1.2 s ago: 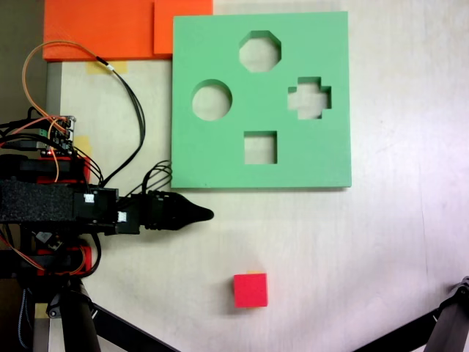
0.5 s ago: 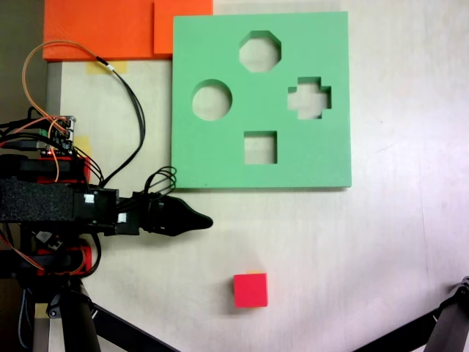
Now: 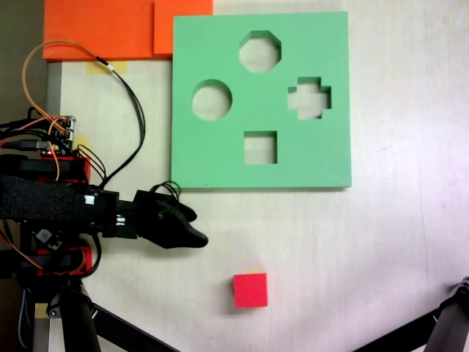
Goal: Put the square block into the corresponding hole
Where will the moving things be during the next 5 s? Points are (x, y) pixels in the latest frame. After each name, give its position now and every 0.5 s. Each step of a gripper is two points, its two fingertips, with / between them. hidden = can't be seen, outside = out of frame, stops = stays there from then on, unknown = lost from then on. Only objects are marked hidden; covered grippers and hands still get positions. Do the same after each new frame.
red square block: (251, 290) (251, 290) (251, 290) (251, 290) (251, 290) hidden hidden (240, 195) (240, 164) (255, 153) (261, 147)
gripper: (210, 228)/(184, 216) (188, 271)/(172, 241) (241, 312)/(197, 247) (276, 307)/(226, 248) (274, 302)/(231, 251) (251, 283)/(226, 253) (246, 280)/(223, 253) (248, 232)/(219, 207) (251, 164)/(217, 148) (264, 165)/(232, 148) (276, 154)/(244, 138)

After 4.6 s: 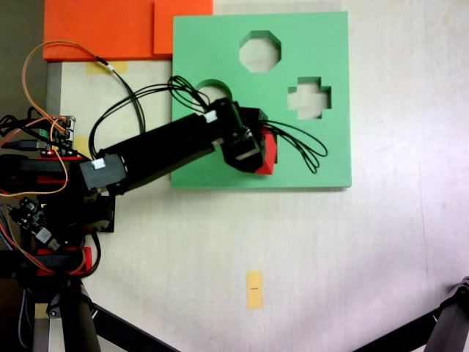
red square block: (259, 152) (261, 146) (262, 143) (259, 141) (257, 140) (259, 144) stops
gripper: (270, 163)/(238, 145) (276, 153)/(244, 137) (275, 153)/(243, 137) (270, 145)/(238, 131) (267, 147)/(234, 133) (268, 156)/(233, 140) (293, 160)/(230, 133) (255, 176)/(197, 159) (244, 227)/(213, 215) (218, 209)/(191, 209) (211, 210)/(183, 210)

